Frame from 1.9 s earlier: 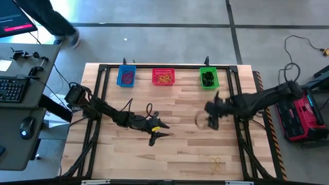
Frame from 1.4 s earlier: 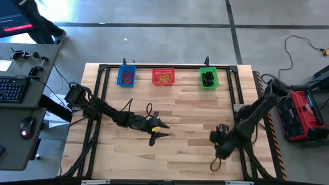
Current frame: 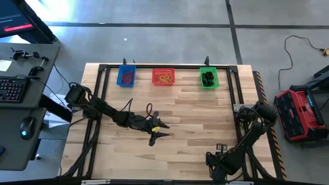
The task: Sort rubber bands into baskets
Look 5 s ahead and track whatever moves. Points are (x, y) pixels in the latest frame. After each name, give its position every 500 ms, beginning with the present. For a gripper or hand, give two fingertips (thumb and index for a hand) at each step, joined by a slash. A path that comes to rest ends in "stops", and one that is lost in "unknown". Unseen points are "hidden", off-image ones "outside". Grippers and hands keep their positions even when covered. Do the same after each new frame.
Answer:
robot's left gripper: (170, 128)/(169, 135) (170, 128)/(169, 135) (170, 128)/(169, 135) (170, 128)/(169, 135) (167, 127)/(167, 130) (163, 122)/(163, 123) (152, 117)/(152, 117) (151, 116)/(151, 116) (152, 112)/(152, 112) stops
robot's right gripper: (218, 165)/(219, 160) (217, 167)/(218, 163) (218, 166)/(218, 161) (218, 160)/(218, 160) (204, 144)/(204, 144) (188, 115)/(188, 115) (172, 87)/(172, 87) (166, 75)/(166, 75) (166, 73)/(166, 73) (166, 76)/(167, 75) (166, 78)/(167, 77)

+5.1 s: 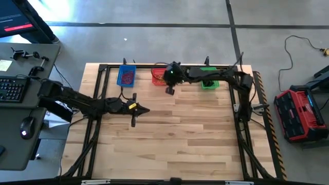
robot's left gripper: (150, 110)/(150, 110) (144, 107)/(144, 107) (138, 105)/(138, 105) (131, 101)/(131, 101) (130, 103)/(130, 103) (128, 102)/(128, 102) (129, 103)/(129, 103) (129, 100)/(129, 100) (129, 97)/(129, 97) stops
robot's right gripper: (165, 81)/(165, 80) (172, 89)/(172, 89) (189, 96)/(189, 96) (200, 95)/(200, 95) (205, 97)/(205, 97) (207, 98)/(207, 98) (207, 98)/(207, 98) (209, 92)/(209, 92) (210, 89)/(210, 89) stops

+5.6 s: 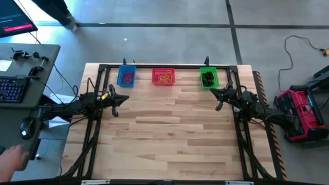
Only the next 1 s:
human hand: (7, 151)/(14, 146) (11, 142)/(17, 136) (15, 133)/(20, 126)

